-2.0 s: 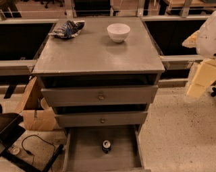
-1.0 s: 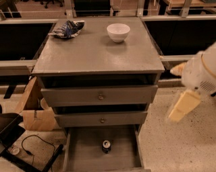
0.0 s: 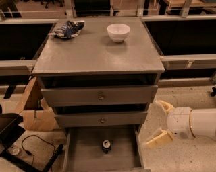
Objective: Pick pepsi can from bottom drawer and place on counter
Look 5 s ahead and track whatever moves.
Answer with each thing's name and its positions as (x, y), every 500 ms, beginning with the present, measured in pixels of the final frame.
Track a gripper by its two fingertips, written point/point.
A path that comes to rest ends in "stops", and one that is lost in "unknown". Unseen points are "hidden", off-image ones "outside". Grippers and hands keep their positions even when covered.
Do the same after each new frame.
robot gripper: (156, 101)/(143, 146) (156, 100)/(144, 145) (148, 105)/(136, 147) (139, 110)/(127, 149) (134, 114)/(123, 149) (130, 118)/(120, 153) (127, 119)/(118, 153) (121, 122)/(114, 153) (118, 126)/(112, 155) (114, 129)/(109, 156) (111, 132)/(106, 159)

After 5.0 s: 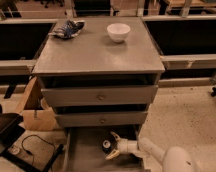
blue pepsi can: (107, 147) (107, 147) (106, 147) (115, 144) (123, 139) (130, 133) (137, 128) (136, 110) (135, 92) (135, 74) (139, 56)
robot gripper: (111, 132)/(106, 159) (106, 137)/(103, 156) (105, 139)/(102, 152) (113, 135)/(111, 147) (120, 129)/(118, 143) (127, 122)/(124, 137) (134, 115)/(130, 132) (134, 97)/(128, 113) (134, 79)/(127, 94) (136, 61)/(127, 75) (140, 44)/(130, 56)

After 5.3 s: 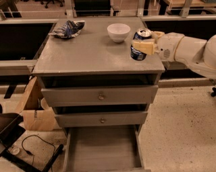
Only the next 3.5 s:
blue pepsi can: (141, 44) (136, 47) (131, 49) stops
robot gripper: (143, 33)/(132, 43) (139, 36)/(127, 45) (134, 40)/(123, 47) (134, 40)/(123, 47) (134, 40)/(122, 48) (142, 40)/(119, 53) (155, 35)/(128, 52) (170, 27)/(143, 49)

